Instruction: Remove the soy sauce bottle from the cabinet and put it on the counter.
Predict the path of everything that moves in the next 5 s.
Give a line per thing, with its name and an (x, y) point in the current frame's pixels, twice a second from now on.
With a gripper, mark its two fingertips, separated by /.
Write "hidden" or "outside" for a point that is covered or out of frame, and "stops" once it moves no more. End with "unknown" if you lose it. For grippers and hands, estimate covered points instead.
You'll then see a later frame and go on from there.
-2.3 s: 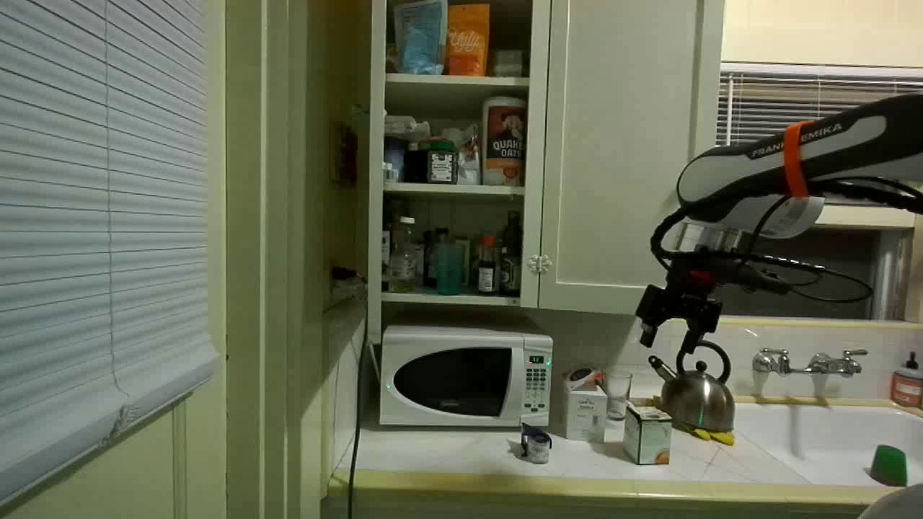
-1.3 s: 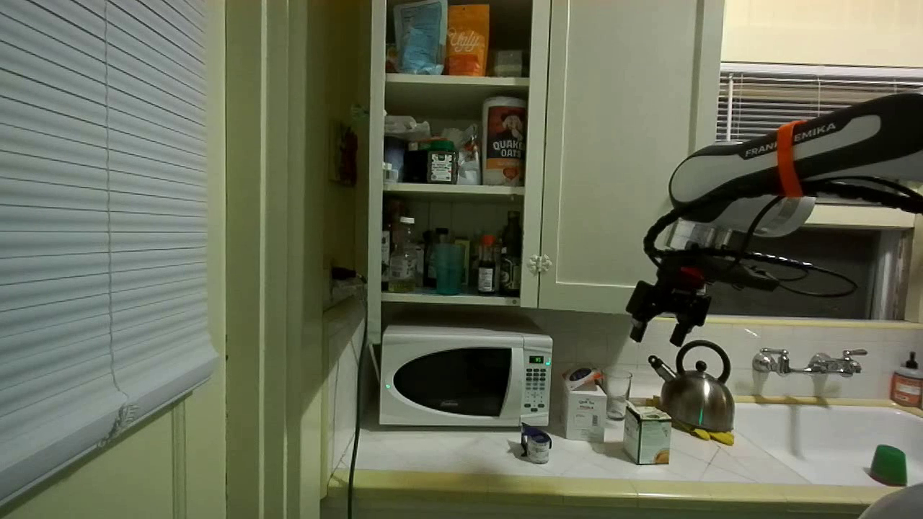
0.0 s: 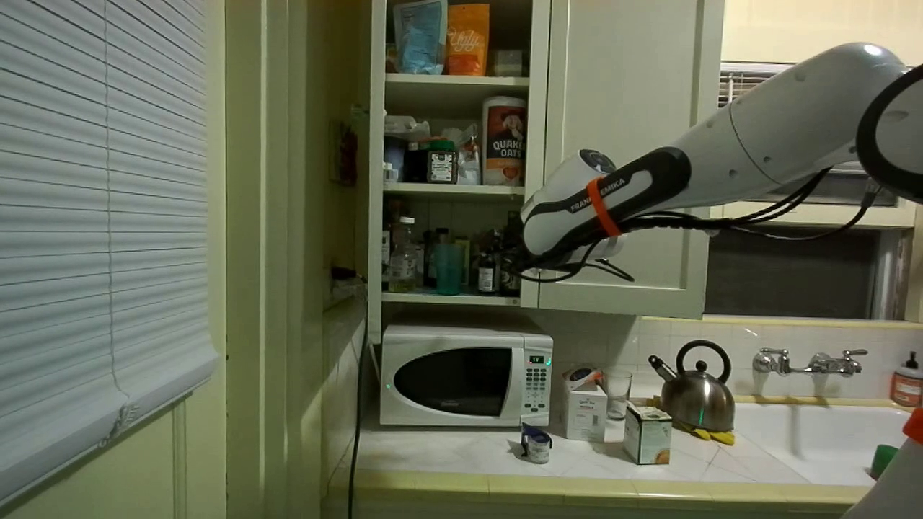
gripper: (516, 263)/(484, 259) (520, 252)/(488, 249) (517, 225)/(485, 220) (499, 228)/(466, 224) (502, 249)/(470, 247) (500, 253)/(468, 252) (500, 248)/(467, 247) (499, 249)/(468, 249) (497, 251)/(467, 251) (502, 253)/(472, 253) (496, 252)/(481, 252)

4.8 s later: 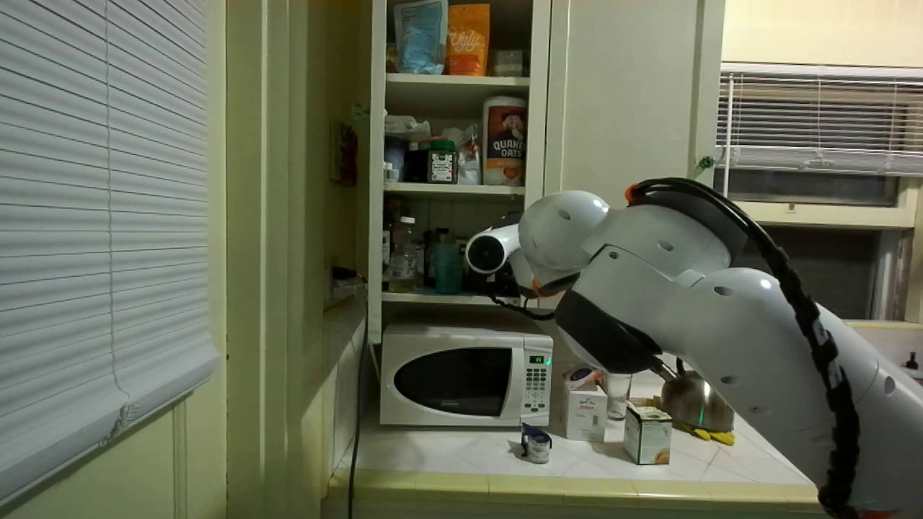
gripper: (498, 253)/(478, 252) (493, 252)/(485, 252) (495, 232)/(495, 232) (496, 232)/(496, 232) (493, 228)/(489, 228) (510, 221)/(487, 222) (515, 236)/(484, 238) (506, 250)/(486, 250) (509, 252)/(488, 252) (505, 253)/(484, 253) (501, 253)/(483, 252)

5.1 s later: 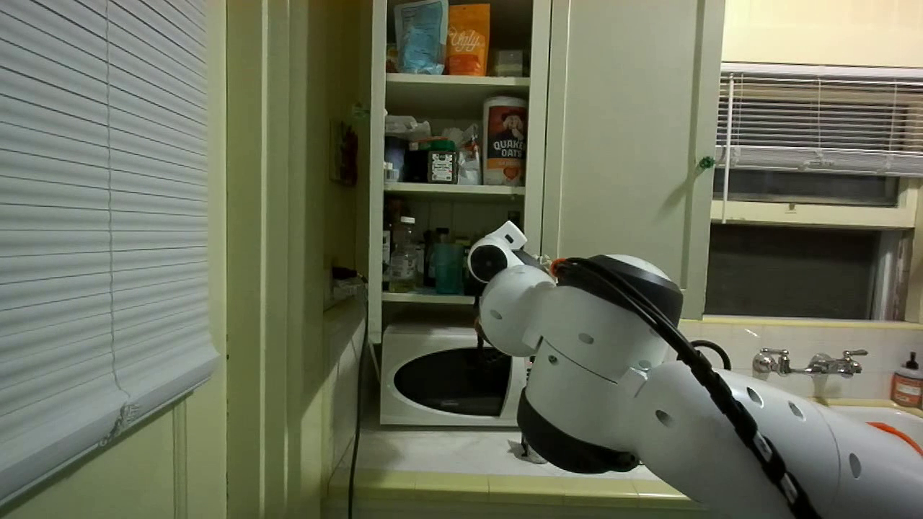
soy sauce bottle with red cap: hidden hidden hidden hidden (498, 270) (506, 291) hidden hidden hidden (494, 408) (493, 410)
gripper: (501, 252)/(483, 252) (499, 252)/(487, 252) (500, 240)/(488, 240) (501, 241)/(489, 241) (515, 249)/(501, 249) (520, 283)/(505, 283) (537, 352)/(522, 350) (532, 359)/(518, 357) (498, 388)/(484, 386) (503, 387)/(489, 385) (505, 382)/(491, 381)

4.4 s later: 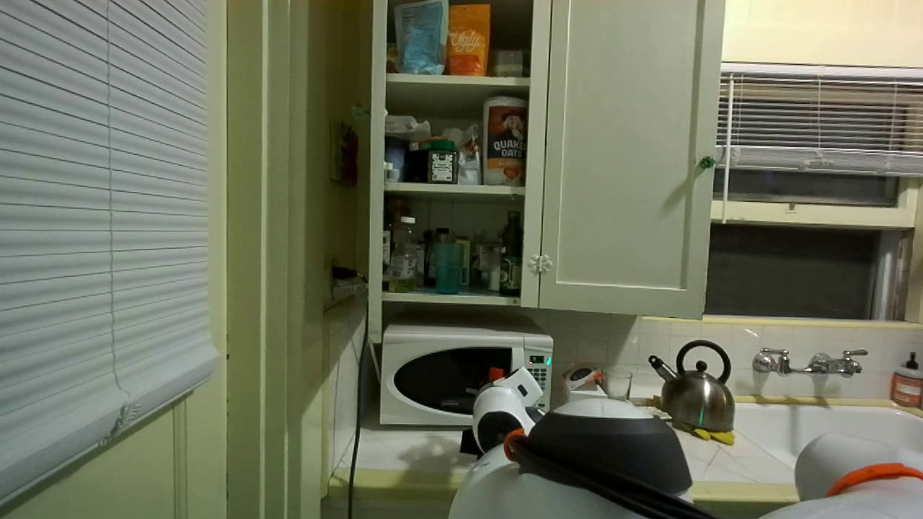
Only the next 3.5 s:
gripper: (502, 387)/(489, 385) (506, 382)/(492, 381) (497, 392)/(484, 391) (496, 398)/(483, 397) (500, 395)/(479, 394) (515, 373)/(480, 373) (525, 311)/(490, 314) (517, 284)/(481, 283)

